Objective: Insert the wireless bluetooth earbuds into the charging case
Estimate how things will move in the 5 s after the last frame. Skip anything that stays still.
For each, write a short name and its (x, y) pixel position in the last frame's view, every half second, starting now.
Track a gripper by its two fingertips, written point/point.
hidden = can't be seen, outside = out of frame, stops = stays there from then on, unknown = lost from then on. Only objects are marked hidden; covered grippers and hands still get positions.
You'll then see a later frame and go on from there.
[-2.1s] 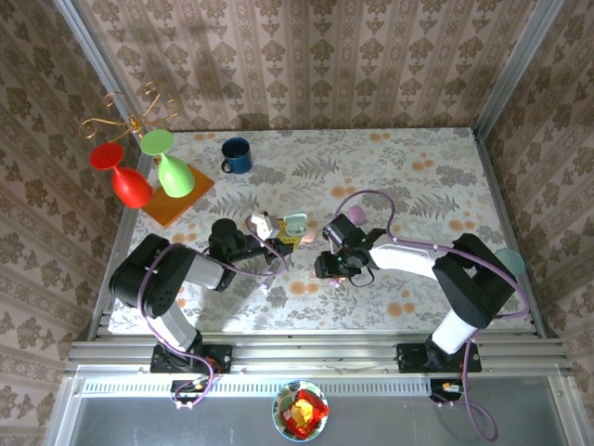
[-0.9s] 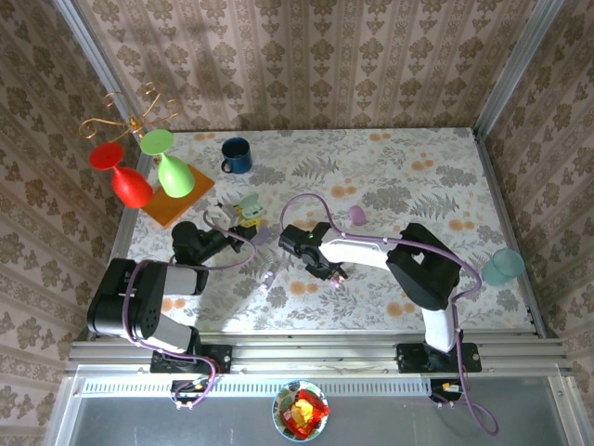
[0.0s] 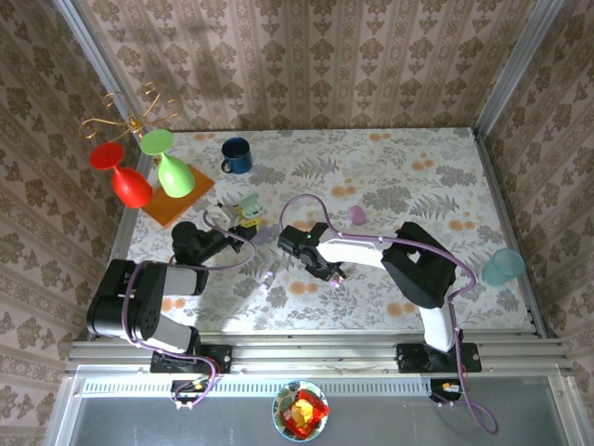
mint green charging case: (250, 206) (268, 213) (298, 219) (300, 220) (303, 220) stops
robot's left gripper: (252, 209)/(259, 217) (270, 215)/(276, 224) (298, 220)/(302, 230) (308, 220)/(312, 231) (308, 222)/(313, 232) (307, 221)/(312, 231) (306, 220)/(311, 230) (306, 218)/(311, 228) (308, 221)/(313, 232) (305, 216)/(310, 226) (305, 214)/(311, 225)
robot's right gripper: (332, 264)/(335, 260) (326, 244)/(331, 242) (314, 224)/(318, 224) (304, 219)/(308, 219) (301, 220)/(304, 219) (299, 222)/(302, 222) (298, 221)/(306, 220) (304, 214)/(314, 212) (298, 204)/(310, 200) (307, 219)/(320, 217) (307, 208)/(318, 213)

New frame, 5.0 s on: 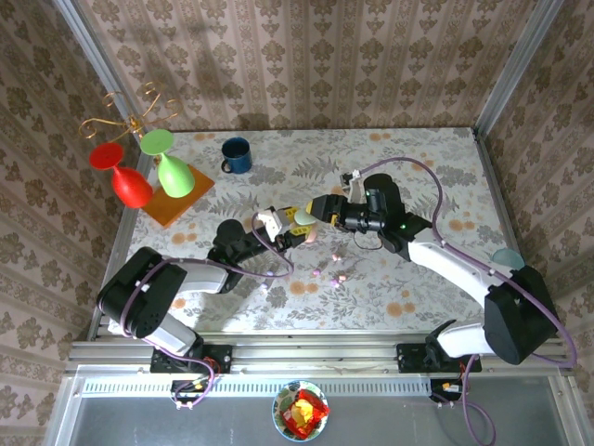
mint green charging case: (305, 216) (305, 216) (308, 214) (314, 207) (320, 201) stops
robot's left gripper: (305, 214)/(311, 224) (306, 213)/(312, 224) (303, 205)/(316, 228) (291, 217)/(309, 246) (277, 216)/(298, 242) (269, 213)/(292, 236) (272, 206)/(291, 234) (299, 203)/(302, 233) (305, 220)/(304, 245) (302, 225)/(300, 244) (304, 231)/(303, 241)
robot's right gripper: (308, 208)/(318, 213) (310, 209)/(314, 213) (315, 205)/(318, 208) (324, 198)/(328, 200) (325, 189)/(329, 192) (326, 189)/(337, 196) (334, 196)/(346, 201) (343, 210)/(356, 213) (344, 211)/(357, 214) (345, 213)/(358, 216) (347, 215)/(360, 219)

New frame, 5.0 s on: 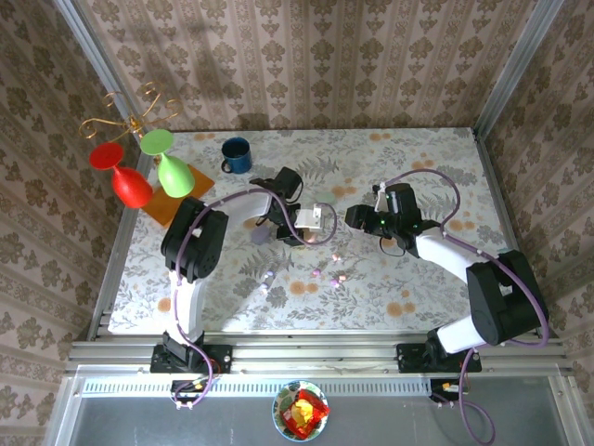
peach pink charging case: (306, 235) (303, 228) (306, 225) (310, 218) (314, 212) (313, 201) (312, 193) (311, 193) (310, 196) (309, 197) (310, 203)
robot's left gripper: (304, 231)/(303, 241) (299, 222)/(299, 234) (303, 220)/(305, 233) (306, 218)/(308, 233) (286, 208)/(298, 239) (275, 188)/(293, 217) (290, 184)/(302, 215) (305, 186)/(311, 209) (309, 192)/(312, 209) (310, 195)/(312, 207) (310, 200)/(312, 212)
robot's right gripper: (347, 215)/(360, 219) (339, 222)/(350, 227) (314, 224)/(323, 229) (309, 221)/(314, 224) (318, 210)/(321, 213) (319, 199)/(319, 203) (319, 188)/(318, 193) (317, 192)/(315, 197) (315, 194)/(314, 199) (315, 196)/(313, 201) (321, 197)/(325, 207)

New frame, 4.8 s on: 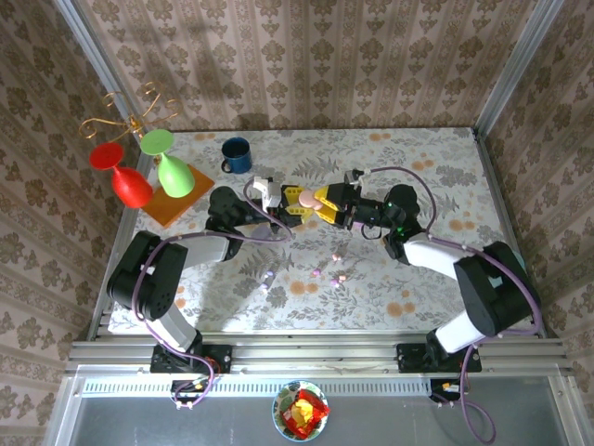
peach pink charging case: (311, 199) (308, 209) (307, 212) (305, 213) (292, 205) (279, 197) (265, 189) (255, 185) (256, 185) (259, 186) (261, 187)
robot's left gripper: (310, 197)/(312, 208) (308, 207)/(309, 219) (307, 210)/(308, 221) (305, 211)/(307, 223) (305, 213)/(306, 225) (291, 204)/(294, 215) (261, 192)/(266, 201) (254, 190)/(260, 198) stops
robot's right gripper: (316, 194)/(314, 206) (317, 208)/(333, 202) (312, 220)/(332, 201) (315, 208)/(337, 192) (318, 204)/(340, 190) (347, 215)/(368, 211) (339, 244)/(363, 237) (329, 252)/(346, 240) (332, 256)/(341, 248) (334, 257)/(340, 252) (336, 256)/(338, 253)

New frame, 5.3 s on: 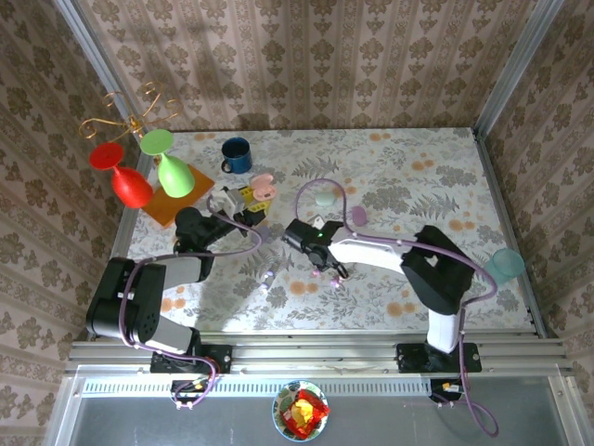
peach pink charging case: (263, 188) (287, 201) (308, 208) (310, 210) (311, 211) (309, 211) (305, 210) (301, 209) stops
peach pink earbud: hidden hidden (308, 216) (307, 216) (305, 216) (303, 215) (300, 214) (297, 213) stops
robot's left gripper: (262, 191)/(269, 200) (285, 204)/(291, 213) (306, 212)/(310, 222) (308, 213)/(312, 224) (309, 214)/(313, 224) (309, 214)/(313, 225) (309, 214)/(313, 225) (302, 210)/(306, 221) (296, 208)/(301, 218) stops
robot's right gripper: (333, 251)/(336, 249) (327, 236)/(331, 235) (313, 215)/(315, 215) (310, 213)/(313, 213) (308, 214)/(310, 214) (307, 215)/(309, 215) (306, 215)/(313, 215) (324, 223)/(334, 222) (341, 258)/(354, 262) (337, 270)/(349, 275) (335, 273)/(345, 276)

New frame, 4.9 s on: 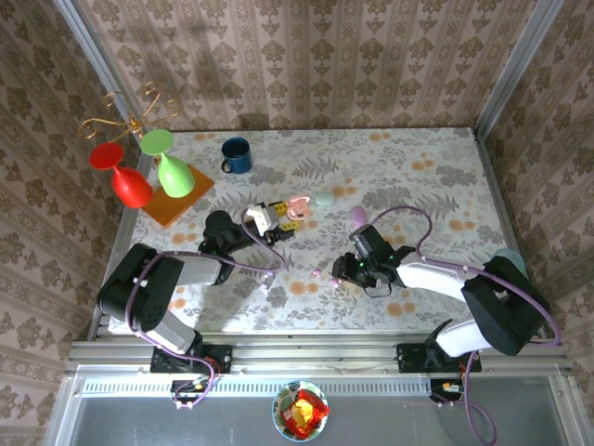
peach pink charging case: (298, 208) (294, 207) (281, 202) (274, 200) (274, 201) (275, 201) (281, 208) (292, 217) (299, 222) stops
peach pink earbud: (293, 213) (289, 211) (277, 207) (270, 206) (270, 206) (271, 207) (277, 213) (287, 222) (293, 227) stops
peach pink earbud: (343, 278) (343, 278) hidden hidden hidden hidden hidden hidden (302, 224) stops
robot's left gripper: (296, 209)/(300, 219) (292, 208)/(297, 219) (272, 202)/(278, 212) (272, 202)/(278, 212) (272, 202)/(278, 212) (272, 202)/(278, 212) (277, 207)/(282, 217) (292, 218)/(295, 229) (300, 225)/(301, 236) stops
robot's right gripper: (335, 272)/(346, 276) (332, 268)/(342, 271) (331, 273)/(342, 270) (335, 274)/(344, 270) (336, 276)/(344, 272) (339, 273)/(343, 271) (330, 248)/(335, 247) (320, 227)/(323, 226) (306, 220)/(309, 219) (306, 224)/(309, 223) (304, 226)/(310, 223)

